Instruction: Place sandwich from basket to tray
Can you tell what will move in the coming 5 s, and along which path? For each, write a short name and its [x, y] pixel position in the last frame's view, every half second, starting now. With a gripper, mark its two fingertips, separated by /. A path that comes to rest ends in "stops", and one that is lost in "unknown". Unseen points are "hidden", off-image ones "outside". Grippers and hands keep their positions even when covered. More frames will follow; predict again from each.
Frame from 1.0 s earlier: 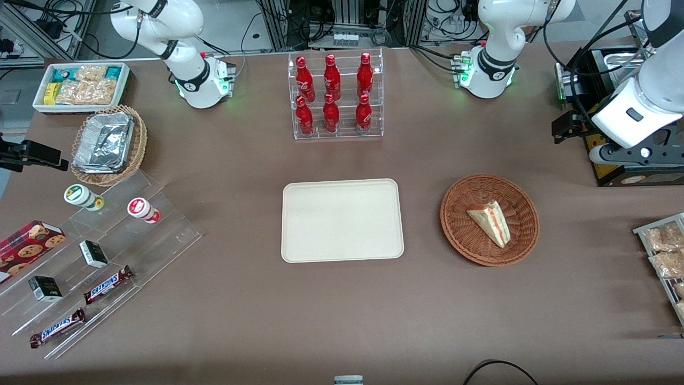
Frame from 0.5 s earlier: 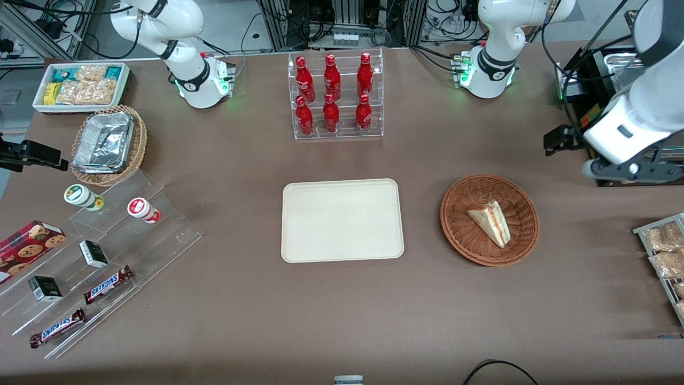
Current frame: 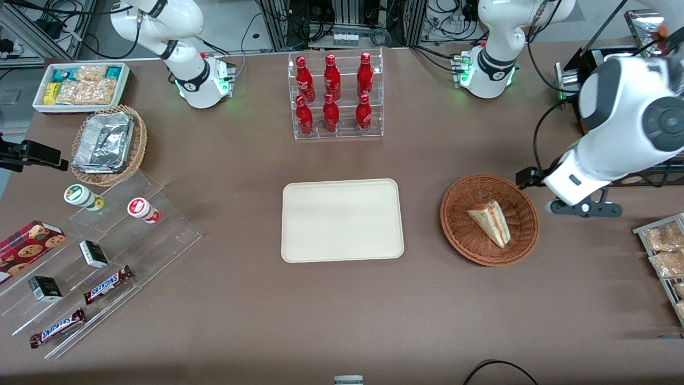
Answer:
triangular sandwich: [491, 222] [491, 222] [491, 222] [491, 222] [491, 222] [493, 224] [484, 227] [441, 233] [391, 232] [357, 226] [345, 219]
gripper: [522, 186]/[560, 188] [501, 201]/[534, 199] [496, 212]/[519, 197] [490, 221]/[508, 200] [482, 220]/[499, 200] [485, 217]/[493, 209] [492, 218]/[496, 215] [440, 218]/[445, 216] [386, 214]/[391, 212] [351, 209]/[357, 207] [340, 205]/[344, 203]

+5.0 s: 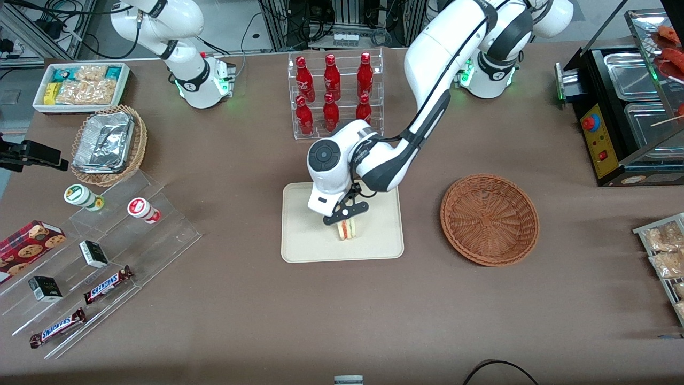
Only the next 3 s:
gripper: [340, 205]/[344, 203] [338, 210]/[345, 207] [325, 209]/[352, 198] [349, 211]/[381, 201] [413, 219]/[449, 214] [489, 199]/[528, 204] [533, 183]/[576, 191]

